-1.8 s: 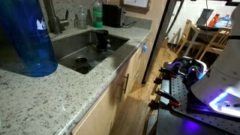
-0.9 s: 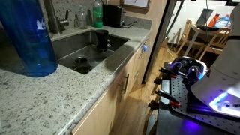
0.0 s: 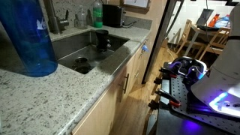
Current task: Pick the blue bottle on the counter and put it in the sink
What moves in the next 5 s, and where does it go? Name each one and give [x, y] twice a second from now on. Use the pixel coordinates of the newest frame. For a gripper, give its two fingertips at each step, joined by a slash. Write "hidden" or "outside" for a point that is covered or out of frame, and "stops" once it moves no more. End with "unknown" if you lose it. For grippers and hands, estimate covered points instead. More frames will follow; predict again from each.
blue translucent water bottle: [26, 29] [26, 29] [26, 29] [26, 29] [26, 29] [26, 29] [26, 29] [27, 28] [27, 26] [28, 21] [28, 16]

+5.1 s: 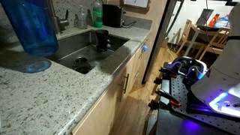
blue translucent water bottle: [28, 14] [42, 10] [52, 9] [61, 9] [69, 10] [68, 16] [67, 25] [65, 30] [59, 31] [56, 34] [53, 37]
black robot gripper: outside outside outside outside outside outside outside [53, 2]/[69, 3] [47, 4]/[63, 5] [44, 8]/[60, 9] [42, 13]/[57, 14]

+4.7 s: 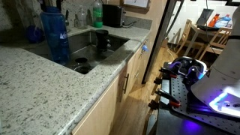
blue translucent water bottle: [56, 36] [52, 38] [50, 39] [49, 40] [53, 44] [55, 46] [56, 47] stops
black robot gripper: [44, 11]/[60, 11] [40, 15]/[56, 15] [38, 16]/[54, 16] [37, 17]/[53, 18] [39, 21]/[55, 21] [40, 24]/[57, 23] [38, 19]/[57, 18] [36, 14]/[57, 13] outside outside outside

